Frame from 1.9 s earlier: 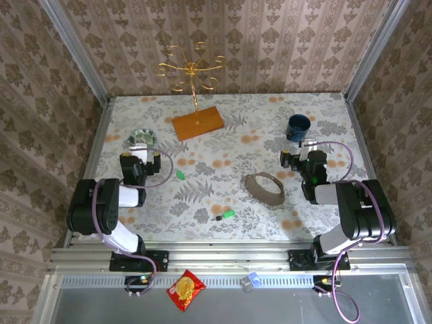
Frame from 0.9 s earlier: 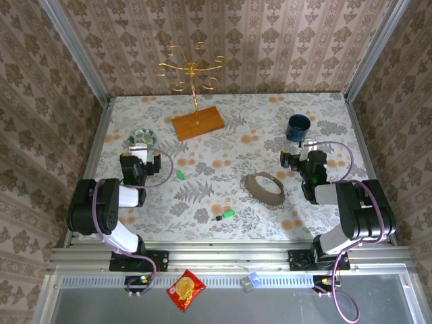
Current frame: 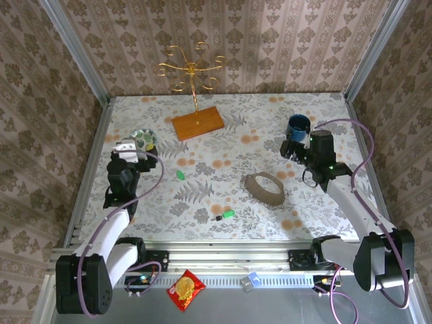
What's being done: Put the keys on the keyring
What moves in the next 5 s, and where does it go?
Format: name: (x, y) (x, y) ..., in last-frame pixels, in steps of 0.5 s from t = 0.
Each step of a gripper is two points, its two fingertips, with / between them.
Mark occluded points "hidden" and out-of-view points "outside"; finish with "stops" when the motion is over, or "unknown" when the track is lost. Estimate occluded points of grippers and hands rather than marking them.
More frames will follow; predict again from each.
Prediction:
metal keyring plate with small rings: (265, 189) (265, 189) (265, 189) (265, 190) (266, 190) (266, 190) (266, 190) (266, 190) (267, 190) (265, 187) (247, 172)
robot's left gripper: (126, 146)/(150, 145) (189, 159)/(208, 163) (209, 160)/(228, 165) (208, 158)/(227, 162) (206, 159)/(225, 163) (202, 158)/(222, 162) (184, 163)/(204, 161) (180, 164)/(200, 161) (180, 164)/(199, 161) (178, 162)/(198, 160) (177, 143)/(198, 149)
robot's right gripper: (286, 145)/(305, 150) (285, 186)/(296, 192) (285, 192)/(291, 196) (286, 195)/(288, 196) (289, 186)/(289, 187) (280, 178)/(288, 180) (244, 181)/(253, 179) (244, 181)/(251, 180) (248, 181)/(250, 181) (248, 176)/(248, 176) (244, 160)/(244, 160)

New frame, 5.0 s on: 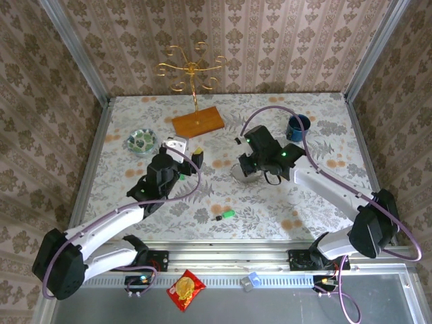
metal keyring plate with small rings: (247, 172) (240, 168) (234, 177) (228, 186) (227, 185) (228, 186) (230, 189) (229, 188) (228, 187) (229, 187) (226, 185)
robot's left gripper: (177, 143)/(198, 149) (196, 141)/(207, 151) (216, 153)/(220, 162) (226, 168)/(227, 174) (228, 173)/(228, 176) (229, 177)/(229, 177) (228, 178)/(228, 179) (228, 178)/(228, 179) (228, 178)/(228, 178) (228, 178)/(228, 179) (223, 178)/(223, 178)
robot's right gripper: (244, 160)/(244, 160) (239, 158)/(239, 158) (235, 166)/(235, 166) (231, 171)/(231, 171) (229, 174)/(229, 174) (230, 176)/(230, 176) (231, 179)/(231, 177) (232, 180)/(233, 174) (232, 178)/(232, 178) (232, 179)/(232, 179) (238, 178)/(240, 169)

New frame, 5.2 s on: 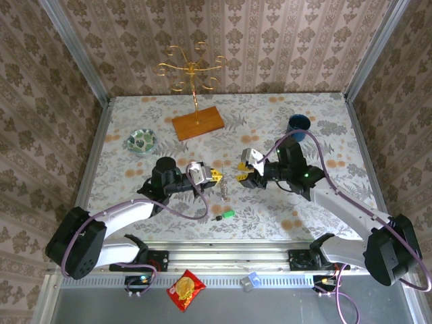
robot's right gripper: (236, 177)/(237, 169) (229, 179)/(230, 171) (226, 176)/(226, 172) (226, 175)/(226, 175) (223, 178)/(223, 177) (230, 175)/(231, 168) (225, 175)/(225, 169) (224, 173)/(224, 173) (225, 177)/(225, 176) (229, 175)/(230, 168) (227, 174)/(228, 166)

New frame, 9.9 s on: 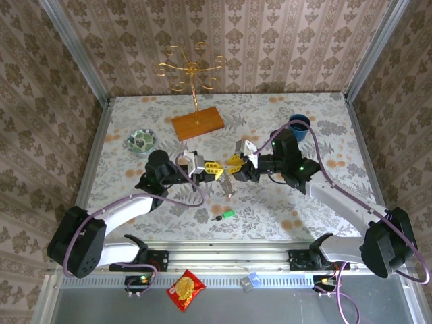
robot's right gripper: (227, 171)/(228, 164) (224, 167)/(224, 167) (225, 169)/(225, 169) (224, 174)/(224, 174) (223, 173)/(223, 173) (230, 170)/(232, 163) (225, 171)/(226, 164) (224, 169)/(224, 169) (224, 167)/(224, 167) (225, 171)/(225, 171) (224, 171)/(224, 171)

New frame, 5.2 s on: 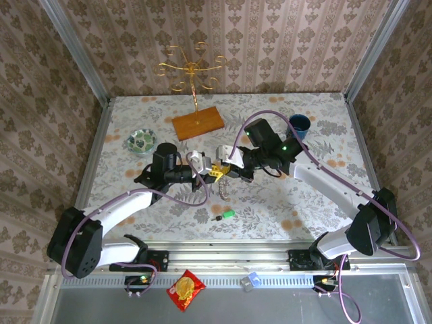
metal keyring plate with small rings: (223, 184) (222, 182) (222, 180) (212, 175) (200, 170) (188, 164) (185, 168) (184, 168) (187, 169) (190, 172) (194, 175)
robot's left gripper: (223, 173)/(223, 173) (222, 173)/(222, 173) (223, 171)/(223, 171) (215, 166)/(215, 166) (192, 154)/(192, 154) (182, 154)/(182, 154) (180, 155)/(180, 155) (178, 154)/(179, 154) (179, 155)/(180, 155) (180, 156)/(180, 156) (184, 160)/(184, 160)
robot's right gripper: (223, 172)/(223, 172) (230, 173)/(231, 166) (225, 175)/(226, 169) (234, 169)/(237, 162) (232, 199)/(239, 197) (225, 201)/(233, 204) (222, 214)/(229, 219) (219, 216)/(224, 220) (221, 217)/(224, 219) (223, 216)/(223, 217) (236, 196)/(236, 196)

